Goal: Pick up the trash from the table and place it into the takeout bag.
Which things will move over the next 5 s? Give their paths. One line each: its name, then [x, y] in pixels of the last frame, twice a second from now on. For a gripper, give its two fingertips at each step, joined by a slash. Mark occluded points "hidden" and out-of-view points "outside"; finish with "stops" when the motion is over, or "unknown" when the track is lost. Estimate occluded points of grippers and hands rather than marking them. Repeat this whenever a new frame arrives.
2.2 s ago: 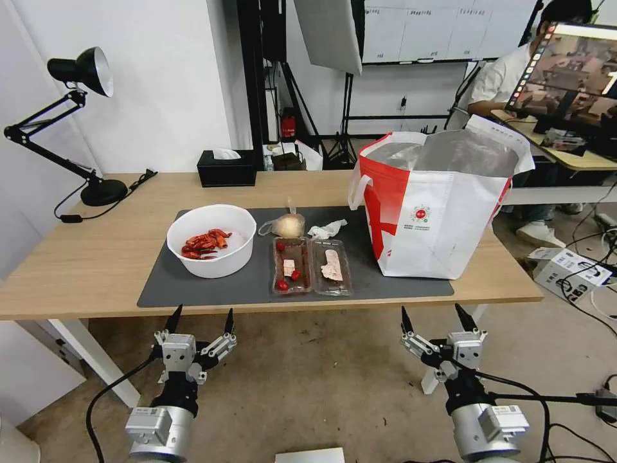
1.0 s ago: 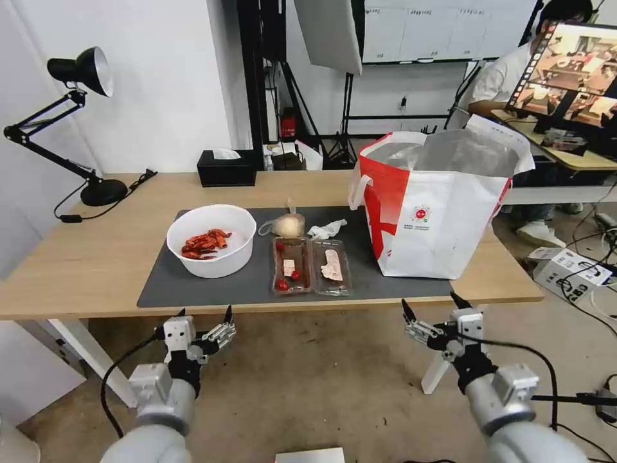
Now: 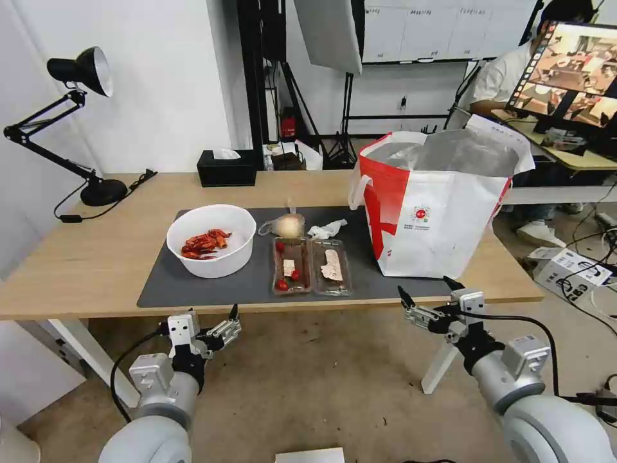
robot's left gripper: [190, 311]/[237, 305] [186, 304]/[233, 298] [177, 303]/[224, 297] [168, 307]/[216, 301] [163, 314]/[211, 307] [161, 318]/[210, 311] [159, 318]/[208, 311] [158, 318]/[207, 310] [156, 317]/[205, 309] [153, 316]/[203, 310] [151, 320]/[202, 312]
robot's right gripper: [445, 280]/[400, 289] [433, 266]/[391, 269] [407, 273]/[381, 255] [359, 300]/[342, 268] [345, 302]/[328, 270] [338, 301]/[322, 269] [335, 300]/[320, 268] [332, 299]/[316, 267] [331, 299]/[315, 266] [330, 295]/[315, 262] [329, 292]/[313, 260]

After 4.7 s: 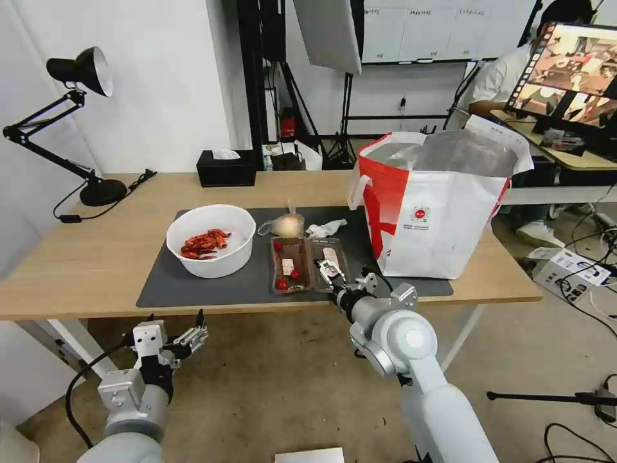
clear plastic clamshell box: [310, 265] [310, 262] [310, 258] [301, 255] [289, 256] [292, 258] stops
robot's left gripper: [152, 318]/[203, 311] [150, 320]/[201, 313] [148, 320]/[199, 313] [146, 320]/[197, 312] [144, 322]/[196, 314] [143, 321]/[195, 313] [155, 307]/[205, 301] [159, 299]/[207, 294] [182, 290]/[225, 284] [223, 282]/[257, 273] [240, 285]/[269, 273]
robot's right gripper: [329, 295]/[314, 262] [331, 287]/[314, 257] [337, 270]/[315, 245] [332, 251]/[306, 230] [289, 273]/[263, 250] [306, 247]/[277, 233] [299, 205]/[287, 210] [285, 231]/[285, 231] [291, 238]/[291, 238] [289, 237]/[288, 237] [282, 235]/[282, 236]

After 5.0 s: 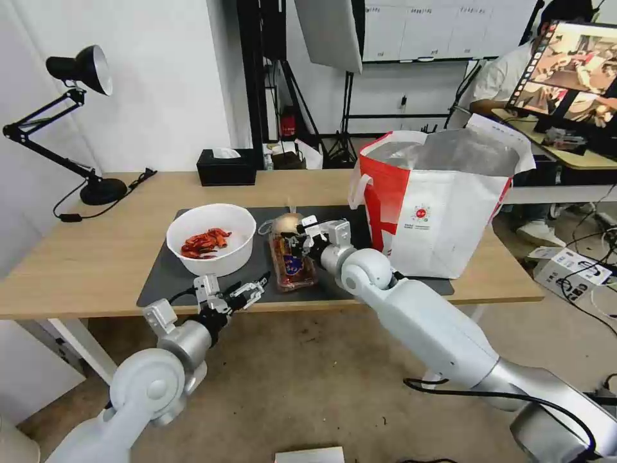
clear plastic clamshell box: [293, 261] [293, 261] [293, 261] [293, 260] [293, 260] [293, 259] [292, 259] [292, 257] [291, 252] [283, 239] [272, 175]
robot's left gripper: [240, 285]/[269, 273] [244, 282]/[272, 269] [262, 281]/[287, 266] [268, 283]/[293, 268] [272, 282]/[296, 266] [278, 280]/[296, 267] [284, 275]/[290, 271] [286, 274]/[286, 274] [283, 271]/[283, 270] [274, 255]/[274, 255] [252, 189]/[252, 189]
robot's right gripper: [282, 235]/[282, 236] [280, 237]/[280, 237] [282, 237]/[282, 237] [282, 237]/[282, 237] [282, 237]/[282, 238] [282, 237]/[282, 237] [282, 237]/[282, 237] [285, 234]/[284, 234] [304, 203]/[300, 203] [361, 222]/[338, 226] [388, 261]/[350, 272]

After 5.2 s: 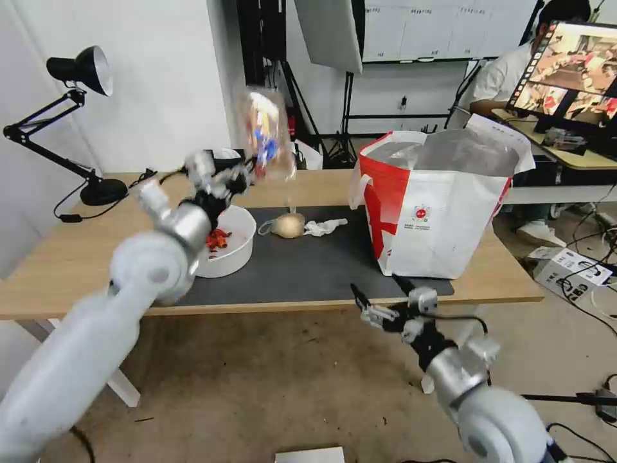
clear plastic clamshell box: [267, 136] [335, 65] [375, 102] [414, 139] [445, 169] hidden hidden hidden hidden hidden hidden
robot's left gripper: [261, 145]/[261, 145] [346, 93]/[346, 92] [399, 115]/[400, 115] [416, 139]/[416, 139] [398, 128]/[424, 131] [322, 129]/[367, 130] [229, 194]/[272, 206] [192, 247]/[236, 256] [160, 292]/[206, 298] [160, 312]/[206, 317] [160, 315]/[206, 319]
robot's right gripper: [396, 282]/[355, 293] [424, 298]/[378, 308] [419, 304]/[373, 313] [414, 308]/[369, 318] [407, 311]/[363, 322] [403, 310]/[358, 322] [399, 306]/[354, 318] [421, 300]/[375, 308] [424, 308]/[379, 316] [421, 313]/[377, 321] [407, 308]/[363, 318]

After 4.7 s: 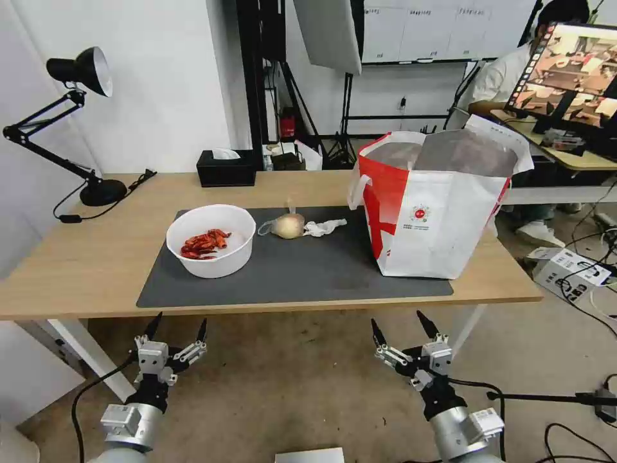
robot's right gripper: [416, 314]/[372, 322] [398, 289]/[354, 302] [362, 252]/[322, 270] [331, 236]/[293, 249] [336, 220]/[298, 225] [344, 209]/[308, 210] [348, 213]/[313, 213] [349, 219]/[316, 220] [341, 222]/[308, 223] stops

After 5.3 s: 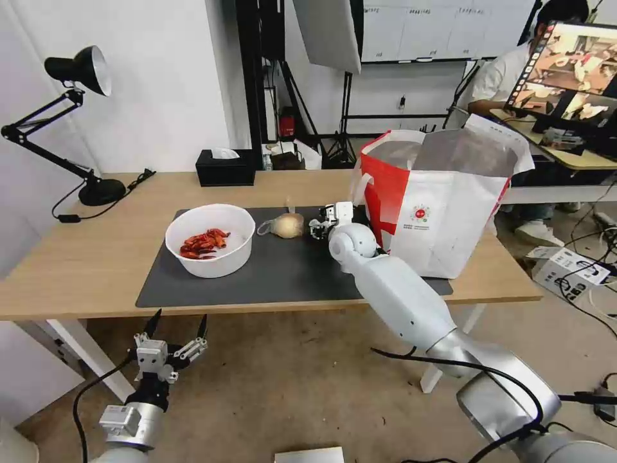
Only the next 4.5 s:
crumpled white tissue: [326, 226] [330, 222] [333, 210] [339, 191] [387, 116] [438, 122] [432, 132] hidden hidden hidden
robot's right gripper: [334, 227]/[315, 228] [325, 230]/[322, 230] [327, 211]/[327, 211] [335, 194]/[335, 194] [375, 125]/[374, 125] [434, 129]/[429, 129] [448, 137]/[417, 139] [453, 137]/[404, 142] [424, 127]/[378, 127] [395, 207]/[354, 217]

